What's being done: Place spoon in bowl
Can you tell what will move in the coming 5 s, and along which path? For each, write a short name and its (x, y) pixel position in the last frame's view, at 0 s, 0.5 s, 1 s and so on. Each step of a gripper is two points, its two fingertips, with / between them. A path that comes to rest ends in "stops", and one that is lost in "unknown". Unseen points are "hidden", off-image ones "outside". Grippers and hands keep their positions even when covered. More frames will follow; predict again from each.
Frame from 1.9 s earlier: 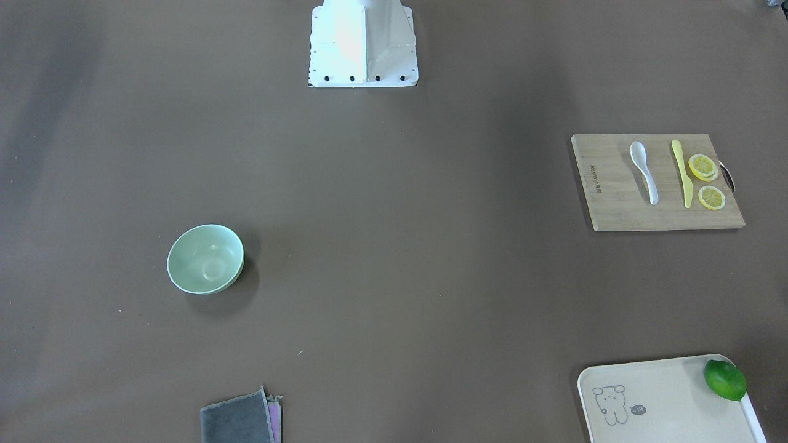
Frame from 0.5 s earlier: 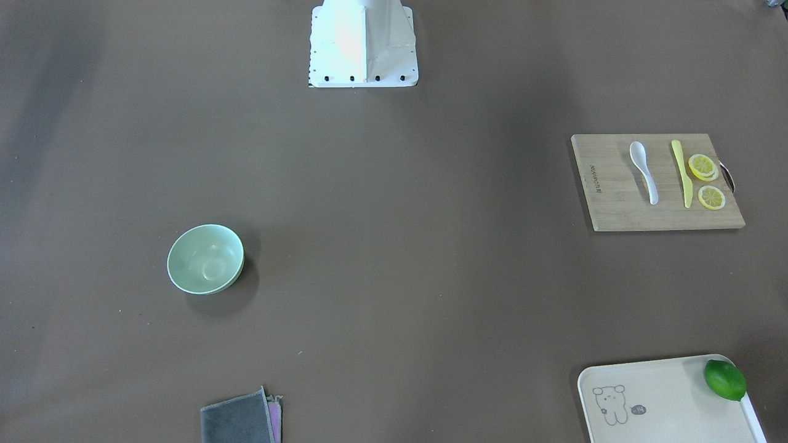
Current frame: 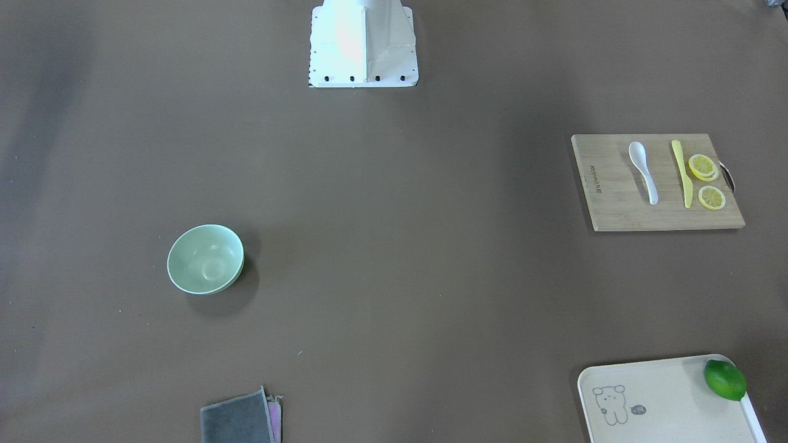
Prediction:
light green bowl: (206, 258) (206, 258) (206, 258) (206, 258) (206, 258) (221, 249) (265, 235) (333, 218) (378, 207) stops
robot's left gripper: outside outside outside outside outside outside outside outside/(786, 147) outside/(784, 146) outside/(779, 147) (760, 166)/(720, 158)
robot's right gripper: outside outside (114, 226)/(78, 219) (178, 235)/(154, 230) (191, 244)/(177, 241) (190, 241)/(189, 241) (239, 214)/(237, 213) (329, 183)/(328, 182) (358, 190)/(352, 186) (367, 194)/(337, 178) (262, 187)/(214, 176)

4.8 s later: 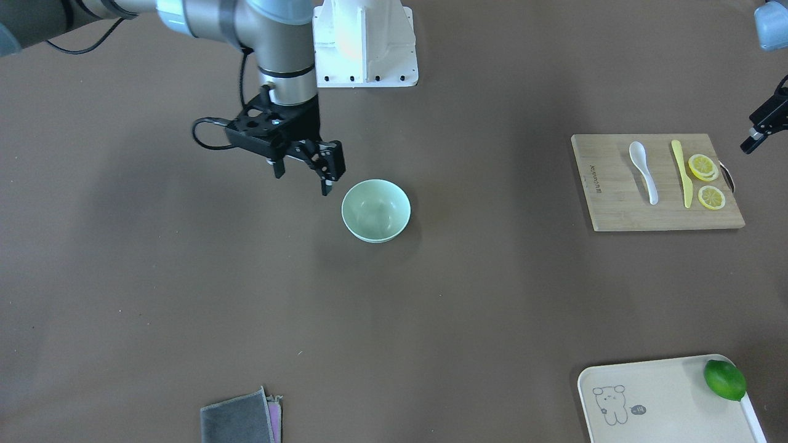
white spoon: (643, 170) (643, 170) (643, 170) (643, 170) (643, 170) (643, 170) (642, 170) (640, 170) (634, 171) (573, 186) (514, 199)
robot's left gripper: outside/(747, 153) (726, 167)/(688, 164) (684, 180)/(650, 182) (664, 198)/(642, 200) (662, 198)/(642, 199) (665, 195)/(645, 196) (661, 192)/(643, 193) (655, 192)/(641, 192) (646, 192)/(639, 192) (608, 204)/(602, 205) (510, 223)/(504, 225)
robot's right gripper: (325, 191)/(282, 176) (172, 170)/(117, 165) (17, 142)/outside outside outside outside outside outside outside outside outside

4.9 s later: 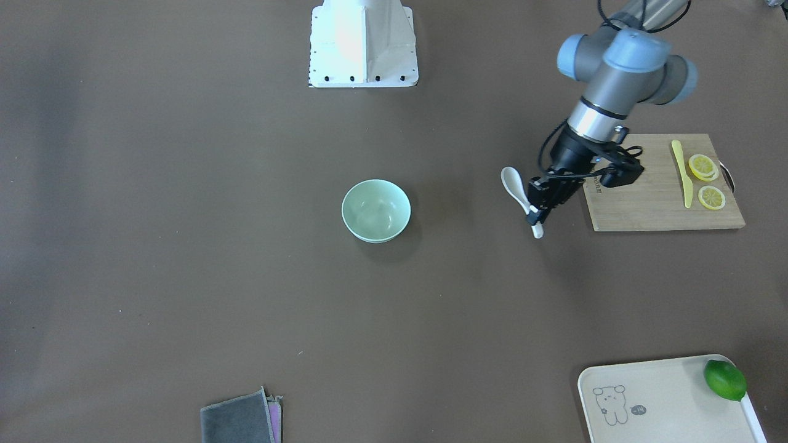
white spoon: (521, 198) (477, 205) (432, 213) (388, 220) stops
robot's left gripper: (534, 223)/(528, 224) (418, 218)/(412, 221) (403, 219)/(396, 221) (428, 203)/(395, 209) (509, 165)/(464, 170) (660, 132)/(602, 134) outside/(778, 114) outside outside outside outside

